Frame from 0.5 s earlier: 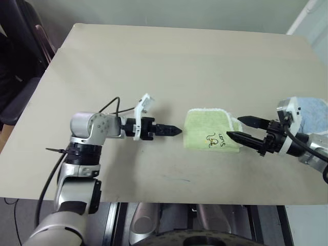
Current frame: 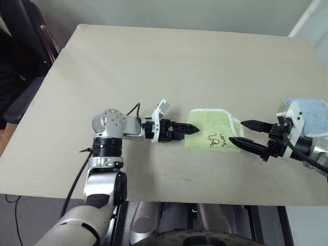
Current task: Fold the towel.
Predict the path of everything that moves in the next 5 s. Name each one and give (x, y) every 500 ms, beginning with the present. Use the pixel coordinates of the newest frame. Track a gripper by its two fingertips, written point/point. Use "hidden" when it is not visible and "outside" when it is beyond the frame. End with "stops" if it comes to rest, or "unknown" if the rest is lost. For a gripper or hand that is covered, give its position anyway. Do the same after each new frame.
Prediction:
light green towel: (213, 130) (217, 131) (221, 132) (206, 124) (162, 95) (120, 86) (91, 81) (75, 84) (83, 85) (87, 86) (87, 87)
left gripper: (199, 130)/(189, 136) (205, 134)/(198, 137) (210, 137)/(207, 138) (192, 125)/(191, 126) (151, 97)/(150, 99) (108, 93)/(107, 95) (81, 89)/(81, 91) (70, 94)/(71, 96) (84, 95)/(85, 97) (93, 95)/(93, 99) (103, 91)/(100, 105)
right gripper: (240, 122)/(229, 138) (244, 123)/(230, 138) (248, 123)/(232, 137) (250, 120)/(235, 135) (248, 112)/(232, 126) (242, 110)/(228, 124) (237, 107)/(224, 122) (233, 106)/(220, 121) (231, 106)/(218, 121) stops

